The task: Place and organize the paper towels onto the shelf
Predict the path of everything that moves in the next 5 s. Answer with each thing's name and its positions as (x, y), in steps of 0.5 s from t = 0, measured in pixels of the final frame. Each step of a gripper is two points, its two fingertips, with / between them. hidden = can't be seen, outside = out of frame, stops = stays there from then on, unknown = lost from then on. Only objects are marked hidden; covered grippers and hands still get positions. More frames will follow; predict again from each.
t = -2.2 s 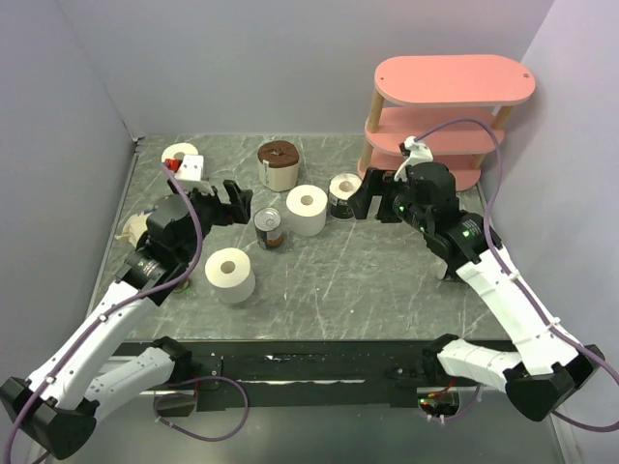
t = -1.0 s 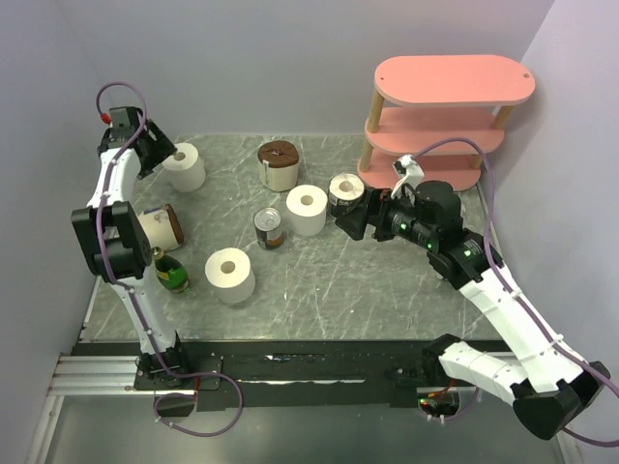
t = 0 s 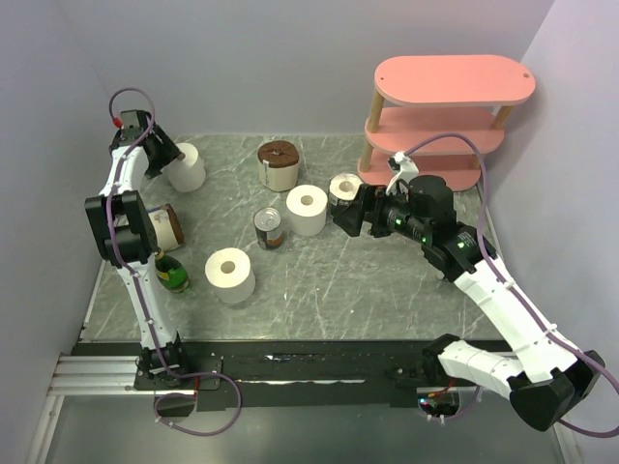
white paper towel roll: (185, 167) (185, 167) (184, 163) (209, 138) (299, 199) (329, 238) (332, 251) stops
robot's left gripper: (161, 172)/(178, 158) (162, 172)/(178, 159) (166, 169)/(177, 160) (167, 133)/(181, 125) (292, 191)/(307, 192) (313, 231)/(328, 233) (311, 241)/(334, 244) (279, 174)/(313, 180) (237, 186)/(274, 190) (228, 182)/(266, 184) (227, 181)/(266, 184)
robot's right gripper: (335, 218)/(361, 215) (335, 216)/(362, 215) (336, 216)/(364, 214) (347, 207)/(377, 205) (372, 217)/(403, 217) (374, 226)/(405, 228) (371, 233)/(402, 236) (361, 236)/(391, 241) (340, 238)/(366, 244) (337, 242)/(362, 247) (336, 245)/(358, 248)

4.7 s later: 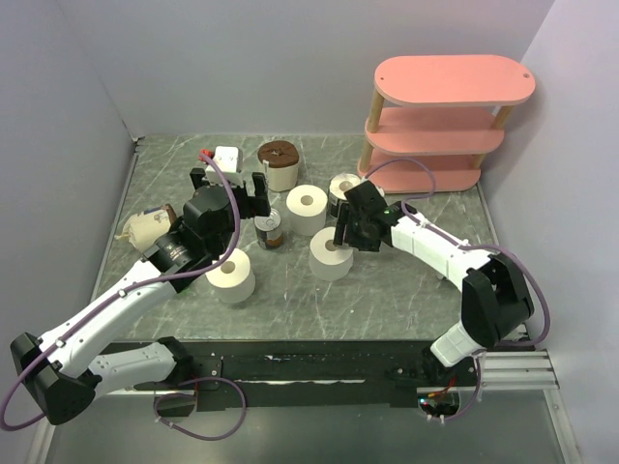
white paper towel roll: (332, 253) (332, 253) (333, 226) (394, 132) (477, 69) (505, 66) (515, 66) (512, 63) (506, 60) stops
robot's left gripper: (227, 181)/(266, 184) (227, 181)/(265, 184) (225, 181)/(264, 184) (220, 182)/(260, 184) (216, 179)/(255, 181) stops
robot's right gripper: (336, 244)/(359, 248) (336, 246)/(356, 249) (342, 242)/(357, 244) (396, 133)/(413, 139) (496, 65)/(512, 77) (519, 67)/(532, 80) (522, 70)/(534, 83) (522, 64)/(533, 77) (523, 57)/(535, 72) (526, 46)/(541, 66) (474, 69)/(497, 85)

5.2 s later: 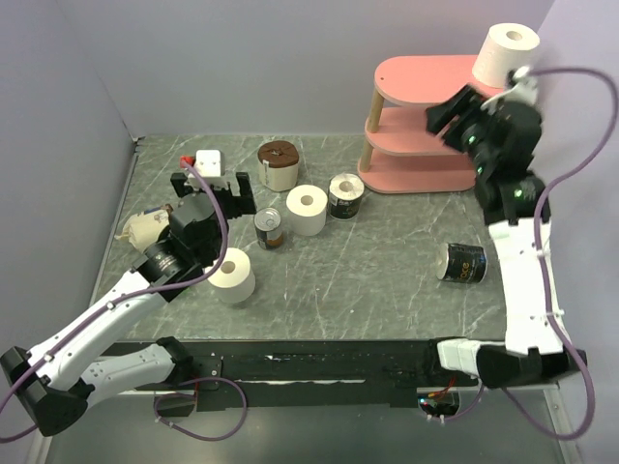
white paper towel roll: (307, 210) (307, 210) (307, 210) (307, 210) (307, 210) (306, 212) (308, 197) (350, 127) (431, 71) (458, 62) (462, 64)
robot's left gripper: (207, 180)/(247, 180) (194, 181)/(235, 177) stops
robot's right gripper: (429, 108)/(451, 120) (353, 190)/(373, 204) (321, 201)/(339, 217) (312, 199)/(328, 216) (310, 204)/(324, 219) (310, 207)/(322, 219) (313, 196)/(326, 207) (348, 130)/(363, 142) (453, 60)/(465, 77) (461, 70)/(472, 86) (466, 67)/(476, 84)

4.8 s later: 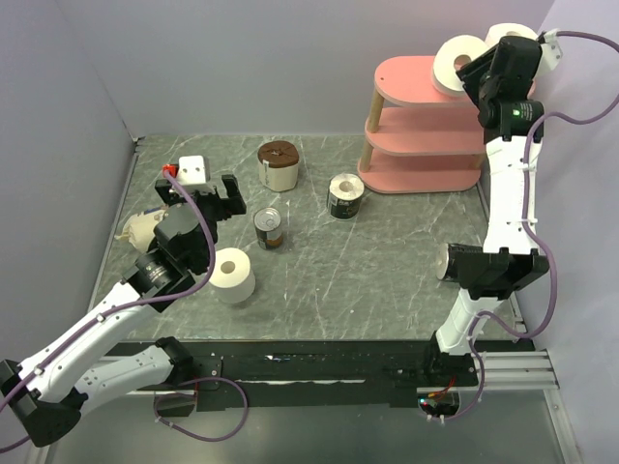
robot's left gripper: (193, 181)/(234, 178) (193, 181)/(234, 178) (193, 181)/(234, 178) (193, 180)/(234, 178) (193, 181)/(234, 178) (200, 201)/(238, 193) (172, 234)/(207, 233) (165, 241)/(198, 242) stops
robot's right gripper: (466, 68)/(476, 84) (470, 65)/(480, 82) (471, 60)/(482, 79) (474, 51)/(485, 71) (454, 61)/(469, 77) (350, 162)/(368, 170) (271, 219)/(292, 226) (233, 252)/(256, 254) (233, 261)/(257, 260) (232, 264)/(255, 262) (234, 264)/(251, 262)

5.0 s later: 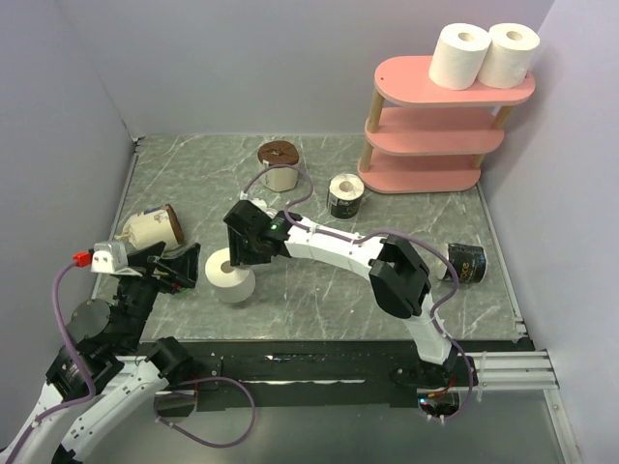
white paper towel roll: (230, 276) (243, 279) (298, 268) (350, 189) (390, 101) (420, 73) (420, 66) (418, 61) (417, 63) (412, 64) (412, 64)
robot's left gripper: (164, 241)/(198, 242) (167, 240)/(201, 241) (201, 241)/(230, 239) (208, 255)/(230, 254) (233, 199)/(268, 207) (220, 197)/(255, 205) stops
robot's right gripper: (234, 264)/(251, 262) (247, 267)/(262, 266) (305, 257)/(320, 257) (363, 184)/(378, 188) (407, 91)/(420, 99) (436, 71)/(447, 83) (438, 62)/(447, 74) (433, 60)/(442, 72) (434, 58)/(444, 72) (439, 45)/(451, 61) (410, 63)/(422, 70)

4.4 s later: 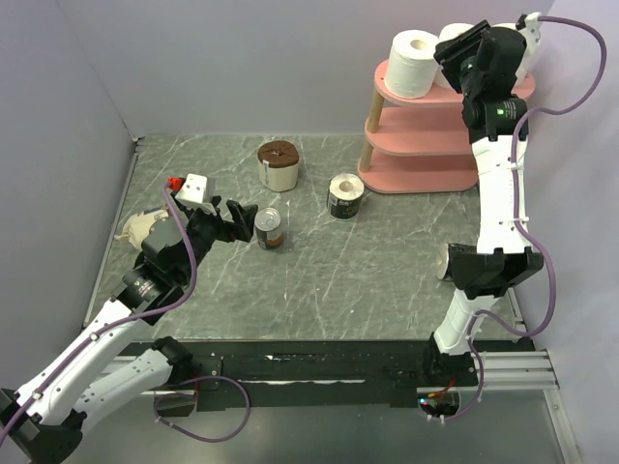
black-wrapped paper roll: (461, 263) (461, 263) (461, 263) (461, 263) (461, 263) (461, 263) (461, 263) (461, 263) (451, 259) (426, 248) (414, 239)
robot's right gripper: (440, 45)/(451, 61) (420, 61)/(432, 70) (408, 62)/(418, 67) (404, 65)/(414, 70) (403, 62)/(415, 68) (385, 122)/(403, 128) (430, 207)/(449, 223) (477, 236)/(494, 259) (467, 240)/(486, 264) (420, 235)/(439, 251) (418, 223)/(443, 235)

